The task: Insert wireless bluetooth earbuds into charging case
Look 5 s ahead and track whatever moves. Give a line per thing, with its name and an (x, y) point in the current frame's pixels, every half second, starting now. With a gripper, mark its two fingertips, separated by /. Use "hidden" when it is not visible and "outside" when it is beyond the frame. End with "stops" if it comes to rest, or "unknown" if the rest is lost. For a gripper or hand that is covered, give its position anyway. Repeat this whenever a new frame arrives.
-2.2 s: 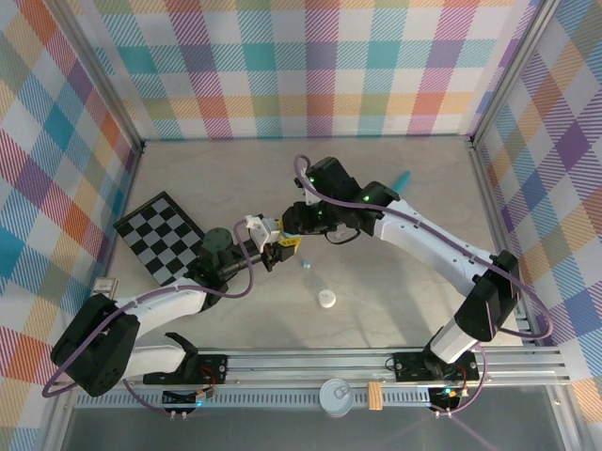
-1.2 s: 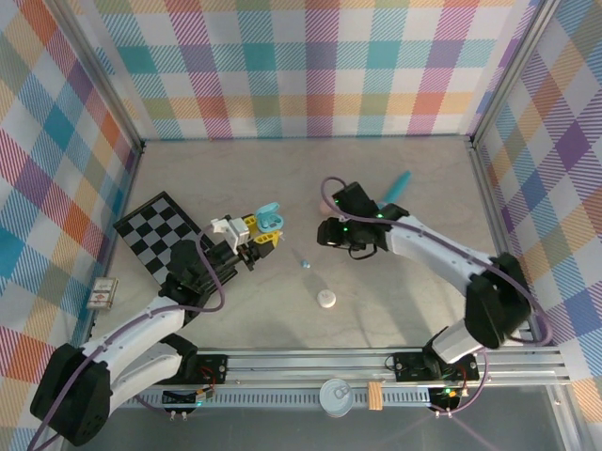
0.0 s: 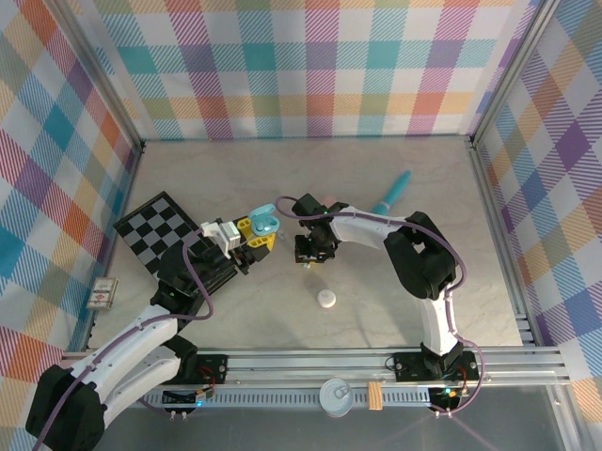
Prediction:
blue earbud charging case: (264, 221) (266, 221) (271, 221) (277, 224) stops
blue earbud: (306, 264) (308, 264) hidden hidden (281, 225) (279, 225) (278, 224) (277, 225) (277, 225) (278, 225) (281, 227)
robot's left gripper: (264, 220)/(272, 231) (264, 219)/(272, 229) (270, 220)/(277, 231) (278, 224)/(284, 236) stops
robot's right gripper: (302, 259)/(309, 259) (308, 253)/(312, 253) (318, 221)/(322, 220) (291, 218)/(293, 216) (284, 219)/(286, 217) (281, 219)/(284, 216) (281, 218)/(285, 214) (279, 218)/(286, 213) (281, 215)/(288, 211) (284, 214)/(292, 209) (289, 212)/(310, 199)

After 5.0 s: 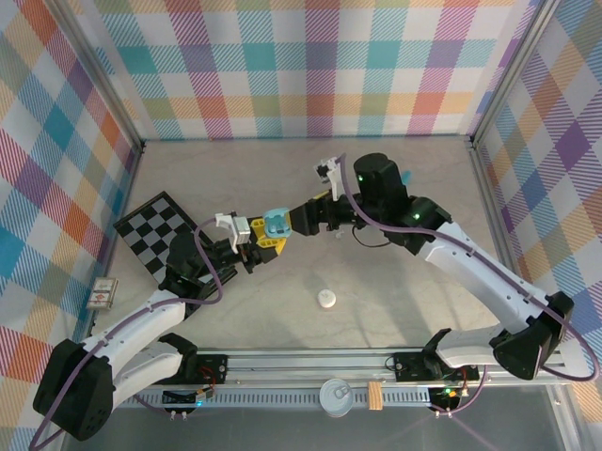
blue earbud charging case: (277, 224) (277, 226) (278, 221) (279, 215) (279, 212) (312, 195) (340, 199) (344, 202) (347, 205) stops
teal tapered cylinder: (391, 195) (391, 195) (391, 195) (391, 195) (391, 195) (391, 195) (391, 195) (390, 198) (393, 200) (402, 205) (413, 209)
robot's left gripper: (279, 224)/(284, 236) (280, 225)/(284, 237) (278, 216)/(284, 228) (280, 211)/(286, 222) (281, 206)/(289, 220) (277, 197)/(298, 230) (291, 200)/(308, 230) (289, 204)/(306, 235) (288, 211)/(305, 240) (274, 218)/(296, 242) (266, 219)/(290, 242)
robot's right gripper: (289, 212)/(310, 200) (278, 202)/(303, 194) (292, 206)/(310, 208) (281, 201)/(285, 210) (283, 201)/(284, 206) (316, 186)/(319, 191) (340, 193)/(345, 197) (345, 196)/(351, 199) (347, 192)/(366, 200) (336, 241)/(359, 242) (355, 270)/(380, 274)

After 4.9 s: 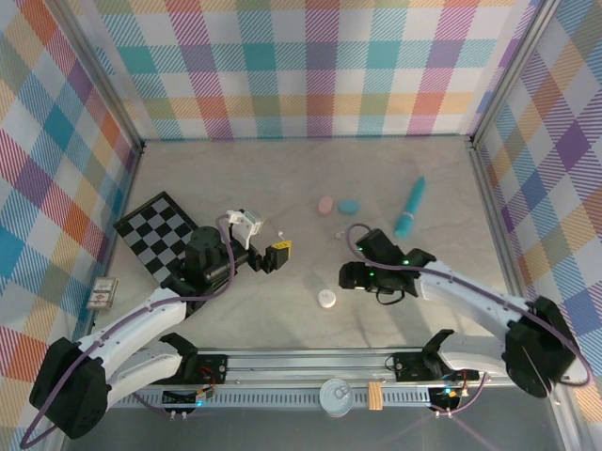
white round charging case: (326, 299) (326, 299) hidden hidden (335, 283) (335, 283) (336, 283) (335, 275) (335, 261) (332, 249) (323, 244)
teal tapered cylinder: (410, 208) (422, 212) (436, 216) (449, 218) (462, 220) (472, 220) (481, 221) (490, 223) (499, 226) (505, 228) (505, 228)
robot's left gripper: (266, 219)/(290, 242) (260, 218)/(286, 237) (254, 220)/(282, 236) (251, 219)/(279, 236) (249, 222)/(278, 238) (248, 224)/(277, 239) (246, 225)/(275, 241) (246, 225)/(275, 241) (252, 227)/(279, 244) (282, 240)/(300, 258) (310, 246)/(322, 260)
robot's right gripper: (347, 276)/(372, 278) (339, 286)/(363, 286) (325, 300)/(340, 298) (337, 289)/(354, 288) (343, 270)/(363, 272) (325, 270)/(348, 272) (328, 274)/(346, 275) (330, 275)/(344, 277) (332, 252)/(345, 254) (328, 237)/(342, 238) (318, 231)/(331, 232)

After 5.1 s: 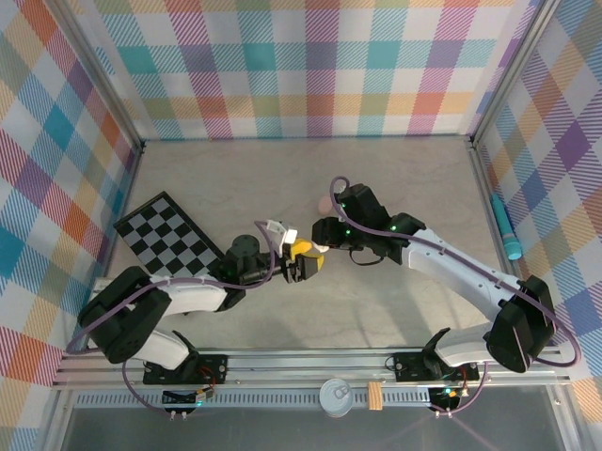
white round charging case: (322, 243) (321, 241) (321, 240) (323, 234) (325, 228) (325, 227) (325, 228) (325, 234) (325, 241) (325, 245) (325, 248)
robot's left gripper: (313, 244)/(324, 258) (324, 243)/(327, 247) (325, 243)/(327, 247) (327, 235)/(328, 239) (329, 228)/(329, 233) (330, 228)/(330, 234) (330, 227)/(330, 233) (324, 230)/(325, 252) (325, 241)/(326, 258) (326, 246)/(326, 258) (329, 252)/(328, 257)
robot's right gripper: (317, 231)/(330, 232) (316, 232)/(329, 233) (321, 226)/(341, 225) (335, 229)/(341, 225) (336, 228)/(337, 223) (335, 228)/(335, 222) (334, 225)/(335, 222) (334, 228)/(335, 224) (334, 237)/(335, 231) (333, 244)/(334, 239) (332, 246)/(333, 240)

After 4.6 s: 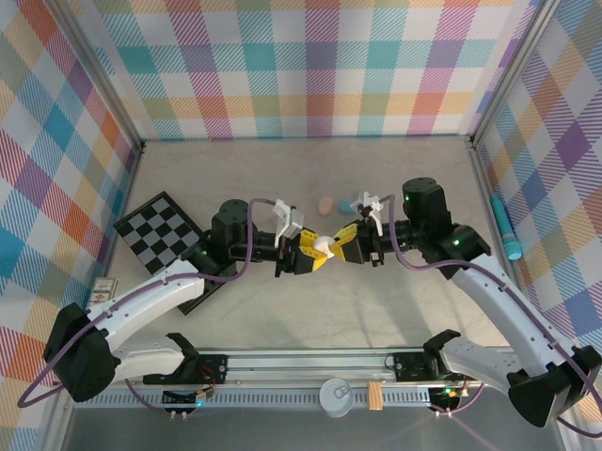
white round charging case: (325, 246) (325, 248) (322, 249) (318, 251) (311, 253) (304, 255) (303, 255) (303, 257) (304, 263) stops
robot's left gripper: (326, 247)/(326, 258) (329, 252)/(328, 257) (327, 253)/(327, 259) (318, 256)/(319, 262) (308, 257)/(309, 263) (307, 258)/(308, 264) (306, 258)/(308, 265) (306, 261)/(307, 267) (306, 267)/(307, 273) stops
robot's right gripper: (332, 245)/(334, 239) (332, 246)/(333, 240) (329, 234)/(337, 219) (338, 208)/(353, 197) (341, 215)/(361, 216) (330, 221)/(348, 220) (328, 230)/(346, 228) (328, 240)/(345, 238) (332, 232)/(348, 226) (334, 237)/(345, 232) (334, 238)/(342, 234)

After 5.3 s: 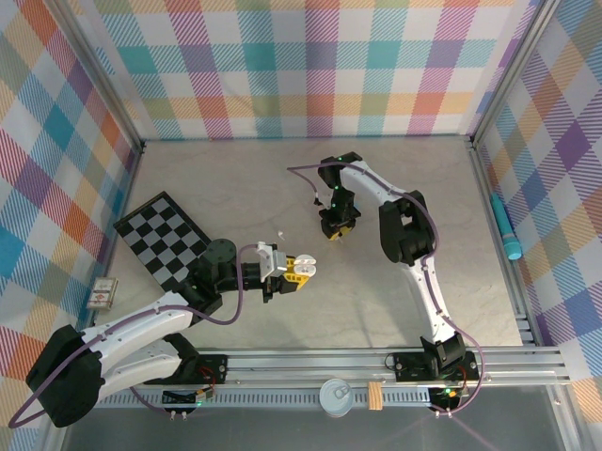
white round charging case: (305, 265) (305, 265) (306, 261) (310, 252) (316, 239) (322, 226) (330, 224) stops
white earbud: (339, 238) (340, 239) (343, 237) (346, 229) (347, 217) (343, 215) (340, 215) stops
robot's left gripper: (307, 269)/(308, 276) (307, 269)/(308, 275) (308, 265)/(309, 271) (311, 257)/(313, 262) (319, 242)/(321, 247) (325, 231)/(328, 235) (332, 228)/(336, 232) (335, 225)/(338, 229) stops
robot's right gripper: (335, 238)/(342, 234) (337, 237)/(342, 235) (340, 237)/(345, 235) (343, 221)/(348, 219) (344, 209)/(349, 207) (340, 207)/(345, 204) (337, 206)/(342, 204) stops

